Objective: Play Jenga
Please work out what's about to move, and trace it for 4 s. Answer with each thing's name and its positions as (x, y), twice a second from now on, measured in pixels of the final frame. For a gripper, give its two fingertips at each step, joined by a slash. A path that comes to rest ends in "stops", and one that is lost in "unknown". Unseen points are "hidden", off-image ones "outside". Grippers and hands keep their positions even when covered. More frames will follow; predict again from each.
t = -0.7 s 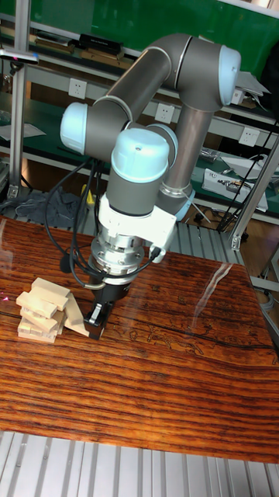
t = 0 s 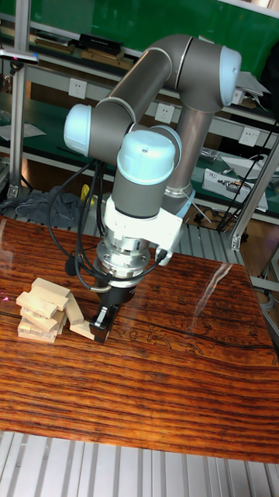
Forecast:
light wooden Jenga block: (90, 331) (93, 332) (96, 334) (98, 335) (101, 335) (103, 337) (102, 343) (101, 349) (100, 352)
light wooden Jenga block: (74, 309) (74, 309) (74, 309) (75, 314) (75, 319) (75, 324) stops
black two-finger gripper: (99, 341)/(104, 331) (102, 343)/(107, 333) (105, 345)/(110, 334) (108, 346)/(113, 335) (111, 346)/(115, 336) (113, 348)/(117, 337) (112, 354)/(116, 343) (111, 360)/(116, 349) (110, 363)/(115, 352)

